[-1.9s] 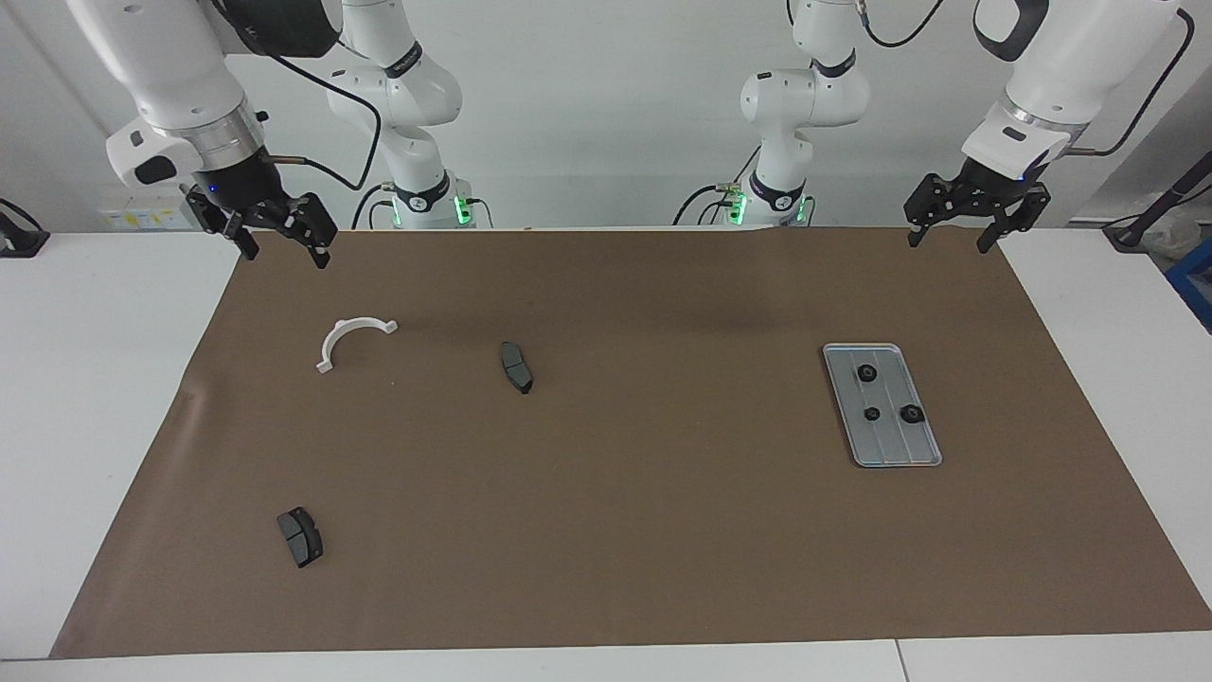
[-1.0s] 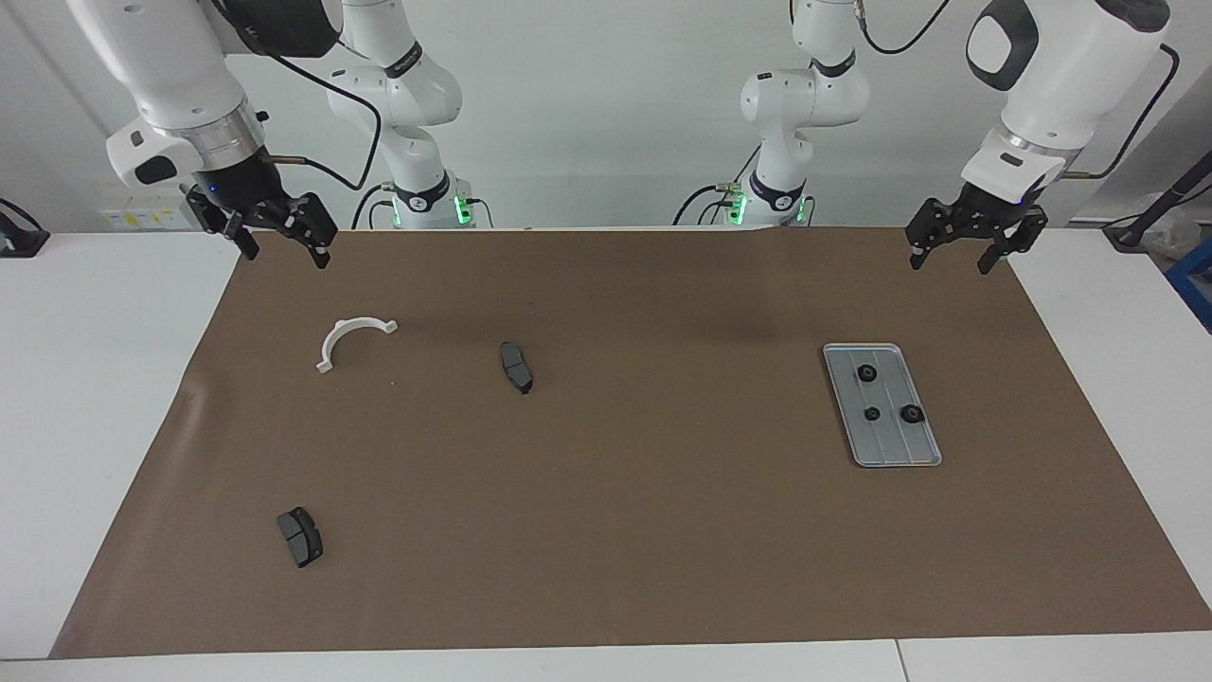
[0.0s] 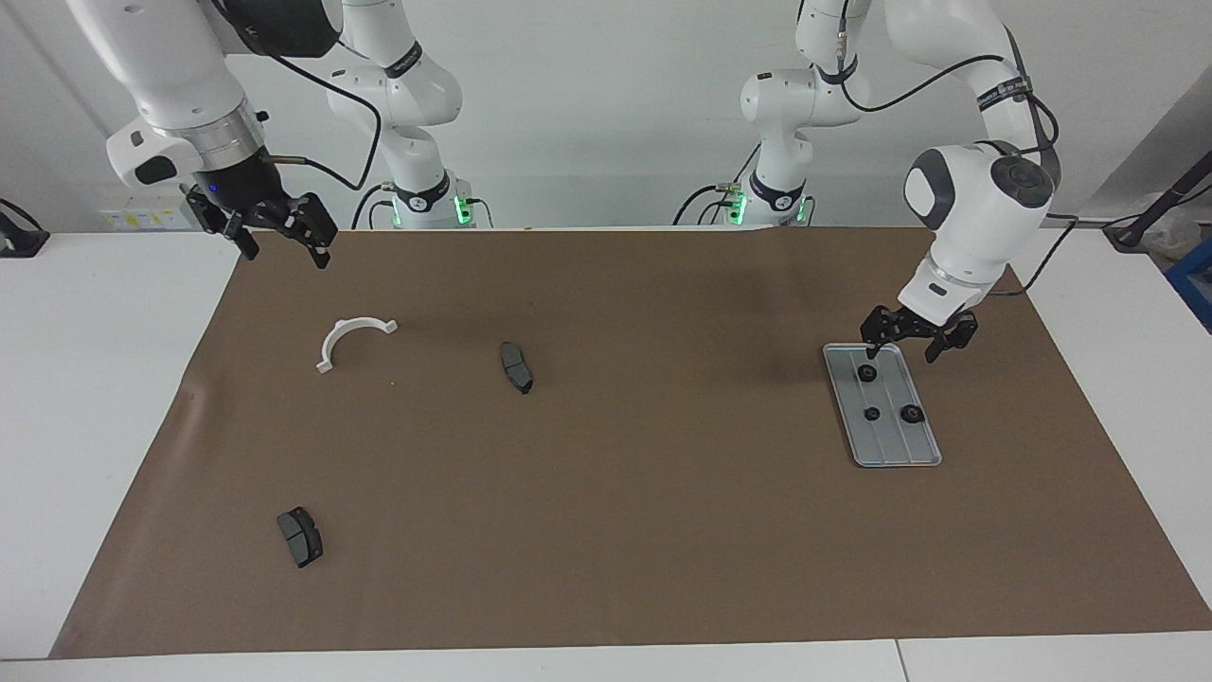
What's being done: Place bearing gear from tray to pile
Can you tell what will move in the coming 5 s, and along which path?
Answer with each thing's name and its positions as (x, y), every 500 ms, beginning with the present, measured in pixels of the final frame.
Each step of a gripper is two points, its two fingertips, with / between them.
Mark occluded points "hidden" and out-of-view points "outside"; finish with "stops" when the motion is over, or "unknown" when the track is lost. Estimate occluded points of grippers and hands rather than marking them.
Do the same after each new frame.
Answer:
black bearing gear: (867, 373) (867, 373) (867, 373) (867, 373) (867, 373) (867, 373) (866, 377) (780, 379) (682, 361) (637, 376) (621, 381)
robot's left gripper: (875, 356)/(929, 358) (856, 362)/(907, 364) (853, 377)/(896, 378) (846, 377)/(884, 378) (847, 376)/(879, 377) (852, 376)/(871, 377) (856, 380)/(875, 380) (777, 384)/(795, 382) (675, 365)/(693, 360) (615, 382)/(632, 377) (600, 388)/(646, 376)

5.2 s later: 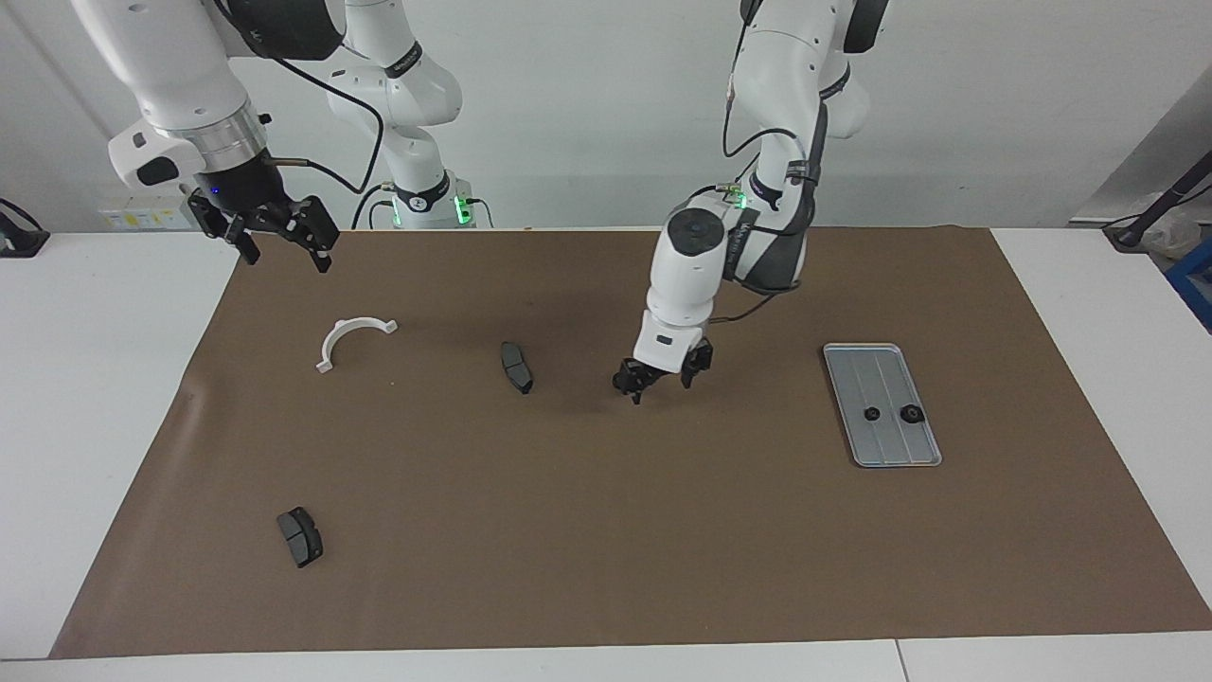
black bearing gear: (621, 381) (621, 381) (621, 381) (621, 381) (621, 381) (621, 381) (619, 382) (615, 385) (589, 396) (486, 401) (446, 388)
small black bearing gear: (871, 413) (871, 413) (871, 413) (871, 413) (871, 413) (871, 413) (872, 414) (872, 418) (871, 422) (756, 410) (655, 378)
robot's left gripper: (637, 402)/(683, 387) (798, 400)/(848, 392) (877, 403)/(926, 400) (858, 409)/(896, 406) (854, 412)/(884, 409) (858, 412)/(877, 410) (861, 412)/(874, 411) (864, 414)/(874, 412) (866, 421)/(877, 420) (752, 411)/(763, 408) (645, 376)/(656, 373)
robot's right gripper: (257, 259)/(323, 267) (349, 289)/(415, 290) (480, 320)/(540, 319) (569, 342)/(623, 339) (597, 363)/(647, 358) (596, 382)/(641, 377) (600, 385)/(638, 382) (611, 386)/(629, 384) (582, 400)/(601, 400) (476, 405)/(496, 405) (434, 391)/(453, 391)

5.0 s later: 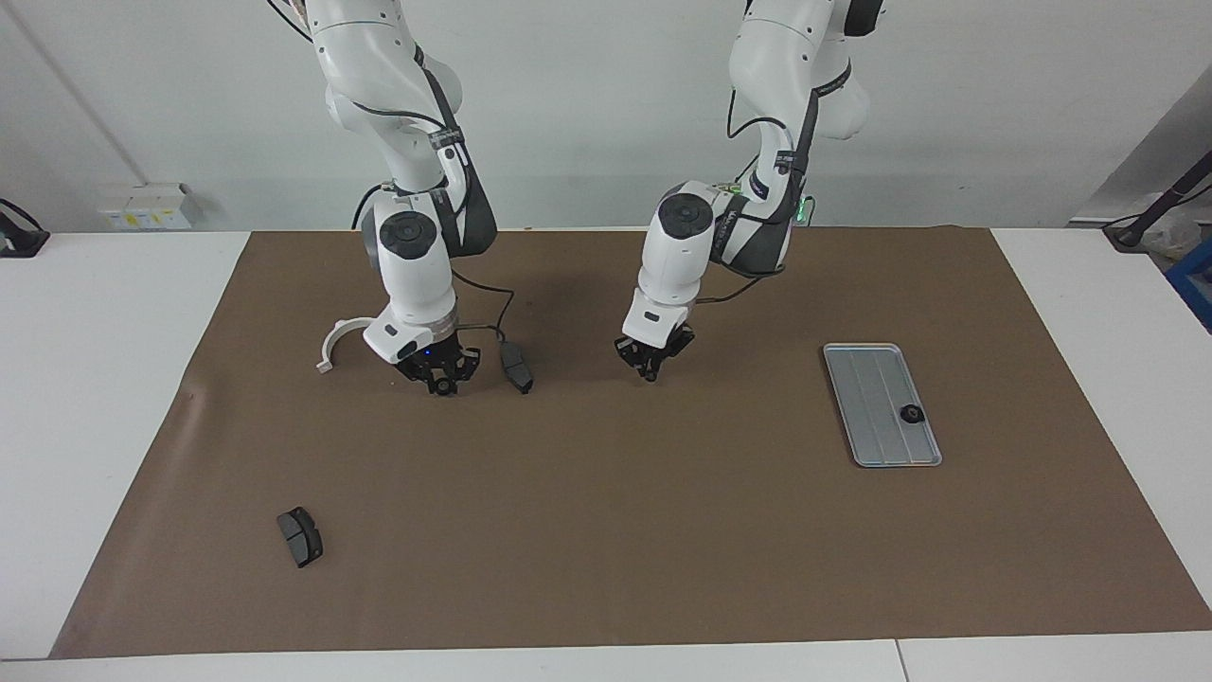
small black bearing gear: (648, 375) (636, 377) (634, 377) (634, 377) (634, 377) (634, 377) (634, 377) (634, 377) (622, 391) (554, 417) (470, 443)
robot's left gripper: (642, 375)/(652, 372) (616, 376)/(644, 369) (708, 405)/(741, 394) (854, 404)/(889, 398) (903, 398)/(936, 392) (904, 408)/(930, 396) (891, 425)/(905, 404) (892, 427)/(900, 404) (889, 421)/(895, 397) (891, 414)/(899, 391) (906, 415)/(911, 392)
robot's right gripper: (434, 390)/(453, 390) (425, 381)/(461, 381) (421, 380)/(474, 380) (501, 365)/(554, 362) (570, 355)/(620, 352) (611, 371)/(654, 368) (616, 377)/(648, 376) (627, 378)/(644, 377) (619, 389)/(631, 389) (524, 416)/(538, 416) (438, 440)/(452, 438)

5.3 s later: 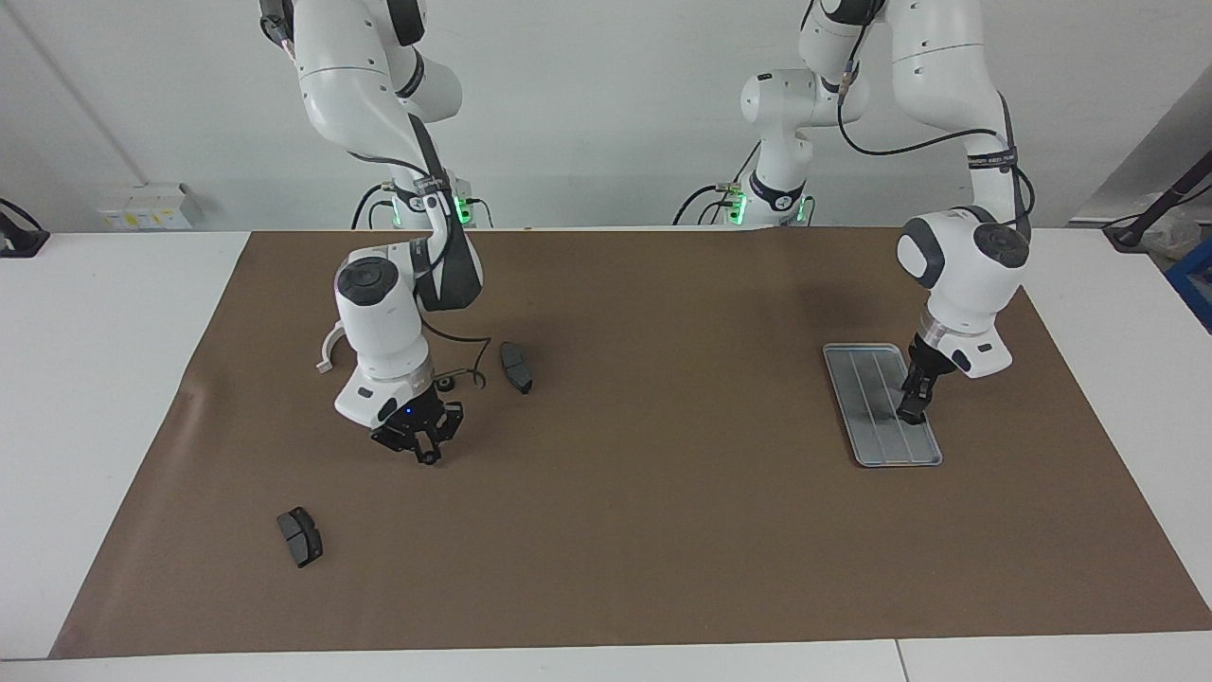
black bearing gear: (911, 413) (911, 413) (911, 413) (912, 414) (913, 415) (904, 418) (833, 419) (709, 401) (655, 395) (629, 392) (629, 392)
robot's left gripper: (907, 416)/(910, 393) (912, 426)/(912, 403) (913, 427)/(914, 407) (912, 427)/(912, 411) (911, 426)/(912, 413) (907, 426)/(908, 412) (834, 429)/(838, 415) (694, 402)/(703, 391) (625, 389)/(640, 382) (596, 386)/(636, 375) (726, 416)/(771, 401)
robot's right gripper: (422, 457)/(436, 454) (421, 468)/(450, 461) (387, 454)/(447, 448) (328, 379)/(393, 382) (300, 309)/(366, 314) (285, 299)/(351, 305) (286, 305)/(353, 312) (289, 307)/(356, 313) (295, 308)/(361, 314) (304, 312)/(369, 318) (385, 324)/(447, 326)

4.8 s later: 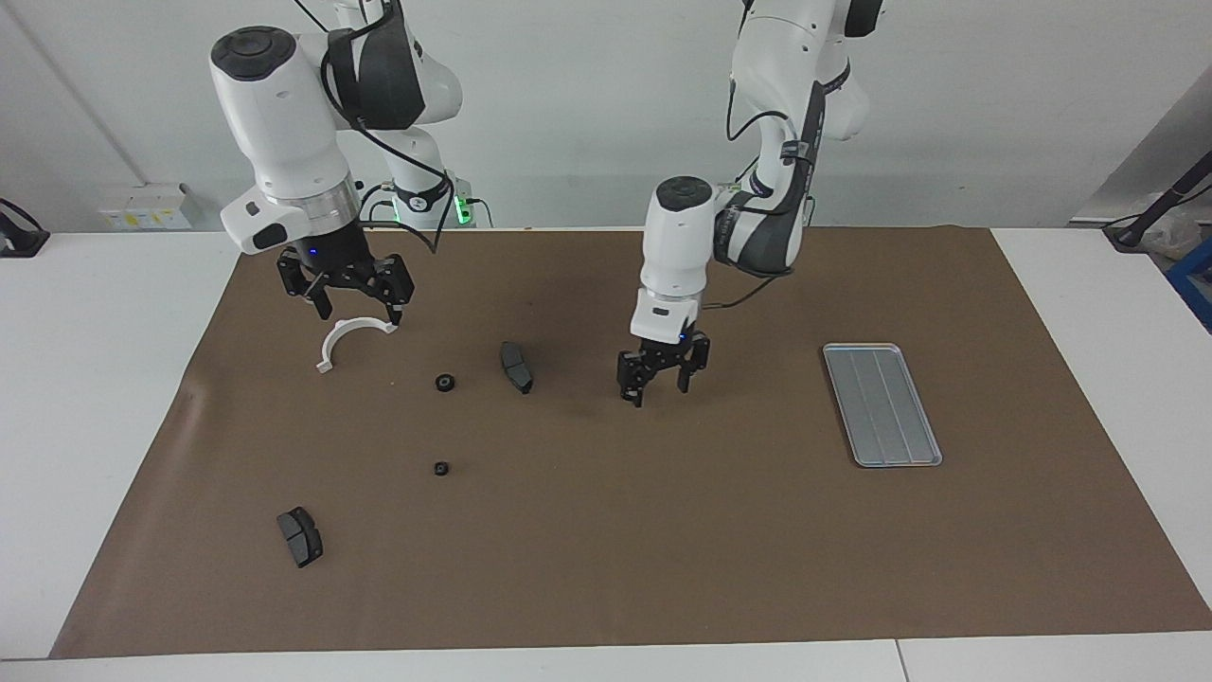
black bearing gear: (629, 392) (629, 392) (629, 392) (629, 392) (629, 392) (628, 392) (623, 394) (580, 398) (478, 405) (401, 410) (386, 409)
robot's left gripper: (638, 405)/(680, 392) (803, 408)/(852, 399) (903, 367)/(957, 366) (924, 289)/(987, 291) stops
robot's right gripper: (329, 314)/(394, 320) (454, 343)/(513, 343) (558, 369)/(611, 368) (600, 388)/(650, 388) (610, 399)/(650, 398) (615, 401)/(643, 400) (616, 401)/(634, 401) (582, 410)/(601, 410) (461, 410)/(482, 411) (388, 420)/(408, 419) (375, 416)/(396, 415)

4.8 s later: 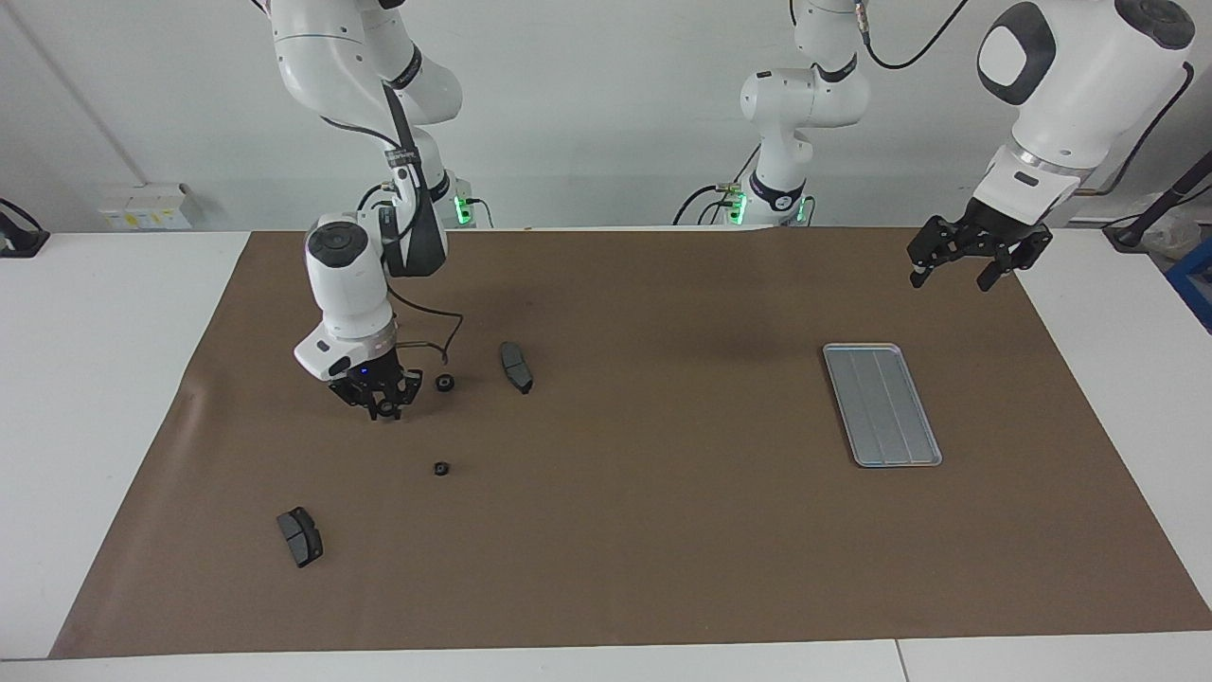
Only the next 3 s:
robot's right gripper: (377, 416)/(396, 416) (361, 414)/(402, 414) (325, 386)/(385, 388) (262, 304)/(329, 313) (250, 265)/(318, 274) (265, 270)/(332, 278) (268, 270)/(335, 278)

